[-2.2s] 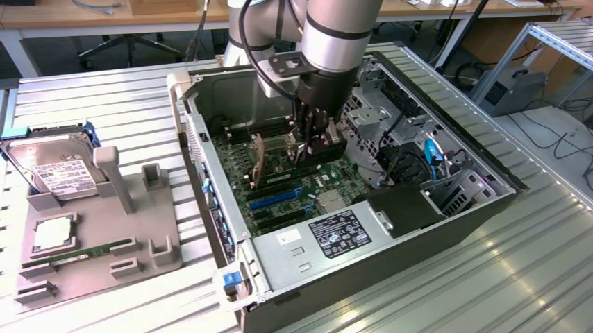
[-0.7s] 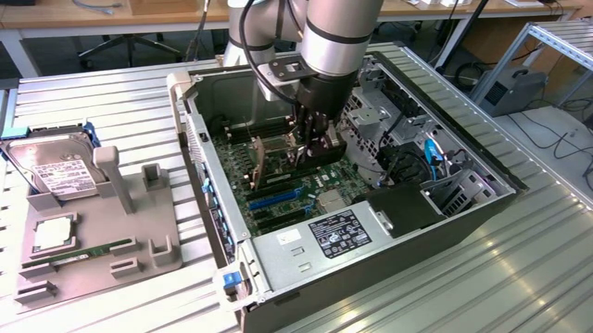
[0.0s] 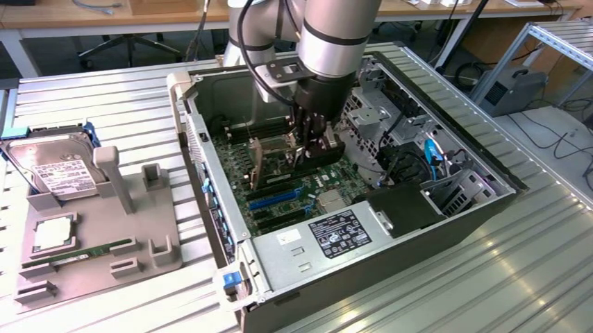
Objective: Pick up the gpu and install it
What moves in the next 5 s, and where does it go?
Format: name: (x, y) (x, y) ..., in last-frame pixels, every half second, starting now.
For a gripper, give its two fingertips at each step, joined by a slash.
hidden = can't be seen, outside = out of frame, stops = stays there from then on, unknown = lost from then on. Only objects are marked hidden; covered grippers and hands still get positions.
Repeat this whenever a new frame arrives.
graphics card: (298, 158) (297, 160) (296, 162) (296, 163) (295, 164) (294, 164) (293, 165) (291, 166) (289, 167) stops
gripper: (309, 154)/(307, 147) (307, 156)/(305, 149) (306, 157)/(303, 151) (305, 158)/(302, 152) (304, 159)/(301, 153) (303, 160)/(300, 153) (301, 160)/(299, 154) (300, 161)/(297, 155) (298, 162)/(295, 156) stops

